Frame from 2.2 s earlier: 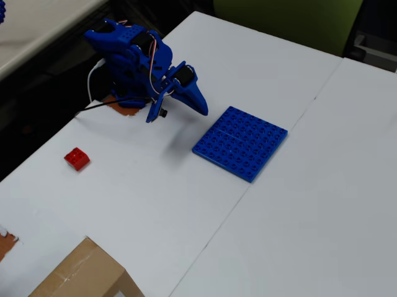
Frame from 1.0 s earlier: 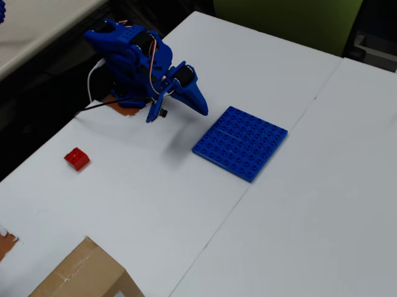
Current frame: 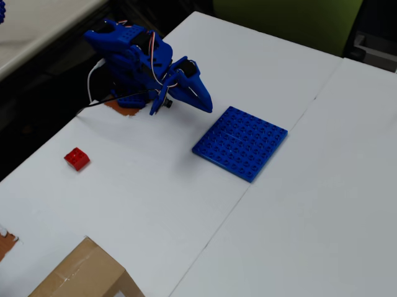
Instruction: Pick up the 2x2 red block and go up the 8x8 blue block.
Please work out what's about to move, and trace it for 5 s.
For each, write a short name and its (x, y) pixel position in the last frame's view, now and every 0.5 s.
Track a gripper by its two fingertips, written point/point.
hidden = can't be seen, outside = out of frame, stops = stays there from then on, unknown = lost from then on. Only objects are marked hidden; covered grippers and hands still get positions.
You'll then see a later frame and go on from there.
gripper: (210, 116)/(210, 116) (204, 114)/(204, 114) (163, 115)/(163, 115) (107, 131)/(111, 126) (81, 137)/(92, 127) (72, 156)/(85, 146) (70, 161)/(87, 148) (68, 163)/(85, 149) (69, 165)/(85, 152) (71, 166)/(84, 155) (71, 167)/(81, 158)

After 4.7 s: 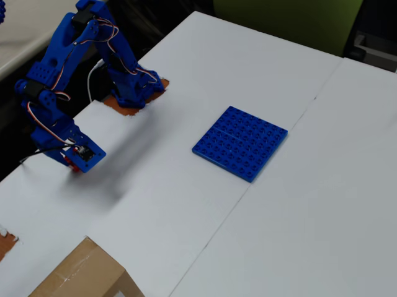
red 2x2 block: (76, 161) (75, 163) (86, 152) (98, 142) (131, 127) (169, 110) (195, 105) (213, 108) (231, 110) stops
gripper: (71, 166)/(84, 156) (70, 167)/(81, 158) (76, 159)/(87, 150) (88, 147)/(99, 137) (128, 135)/(136, 127) (170, 109)/(172, 102) (212, 105)/(206, 99) (232, 109)/(221, 104) (242, 110)/(231, 106) stops

